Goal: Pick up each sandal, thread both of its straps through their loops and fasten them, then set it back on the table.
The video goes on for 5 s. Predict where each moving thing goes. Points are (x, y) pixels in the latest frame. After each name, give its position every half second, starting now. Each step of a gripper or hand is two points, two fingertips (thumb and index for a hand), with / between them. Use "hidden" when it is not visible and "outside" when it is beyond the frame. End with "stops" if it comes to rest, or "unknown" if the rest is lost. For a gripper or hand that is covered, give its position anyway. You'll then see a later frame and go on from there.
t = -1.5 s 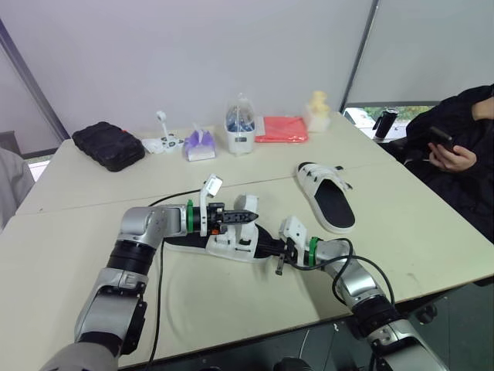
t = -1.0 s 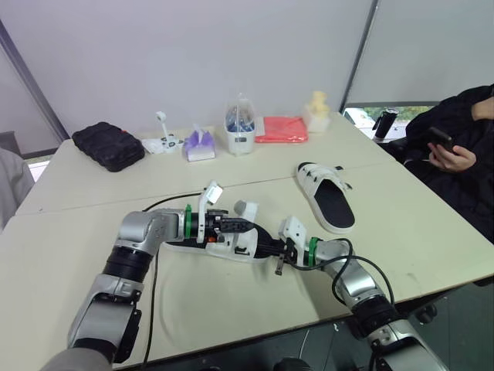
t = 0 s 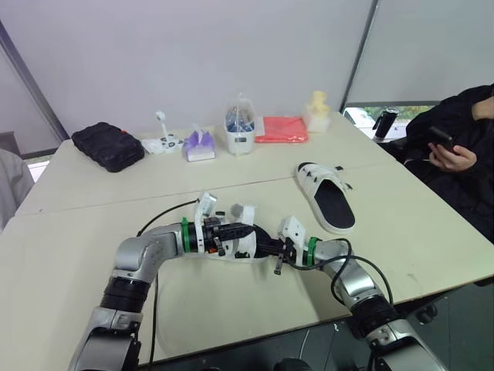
left gripper: (255, 229)/(250, 226) (255, 231)/(250, 228) (255, 234)/(250, 229) (256, 240)/(250, 235) (256, 251)/(251, 247) (257, 263)/(251, 259) (256, 259)/(250, 256) (254, 245)/(249, 243) (251, 231)/(247, 230) (248, 231)/(243, 230) (247, 237)/(242, 235)

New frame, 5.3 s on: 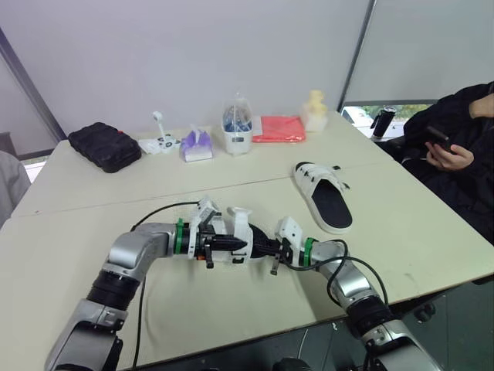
left gripper: (248, 243)/(243, 240) (242, 258)/(235, 250) (235, 273)/(228, 259) (233, 280)/(225, 266) (236, 275)/(231, 267) (239, 271)/(236, 268) (241, 280)/(239, 277) (249, 256)/(246, 254) (251, 213)/(242, 207) (247, 203)/(232, 189) (249, 212)/(239, 201)

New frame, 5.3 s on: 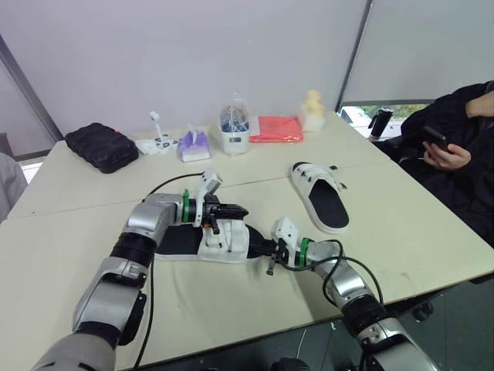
white sandal with black insole: (210, 240) (210, 240) (210, 240) (211, 240) (215, 239) (224, 237) (227, 220) (225, 193) (222, 166) (201, 192) (200, 193)
left gripper: (249, 213)/(245, 210) (248, 206)/(240, 198) (247, 198)/(234, 186) (220, 210)/(206, 199) (203, 242)/(188, 231) (219, 243)/(205, 231) (231, 218)/(219, 209) (238, 185)/(228, 180) (246, 153)/(236, 151) (218, 169)/(212, 169) (217, 196)/(199, 194)
right gripper: (242, 246)/(242, 242) (242, 246)/(242, 242) (242, 246)/(242, 242) (244, 246)/(244, 242) (262, 239)/(262, 236) (278, 235)/(279, 233) (282, 235)/(283, 232) (281, 233)/(283, 231) (281, 231)/(283, 229) (277, 223)/(279, 221) (282, 220)/(284, 218)
human hand: (448, 145)/(423, 142) (449, 146)/(424, 143) (450, 146)/(424, 143) (452, 147)/(426, 143) (459, 146)/(433, 142) (474, 150)/(447, 145) (482, 153)/(455, 148) (482, 154)/(455, 148) (482, 154)/(455, 148) (481, 154)/(453, 148) (476, 152)/(448, 146)

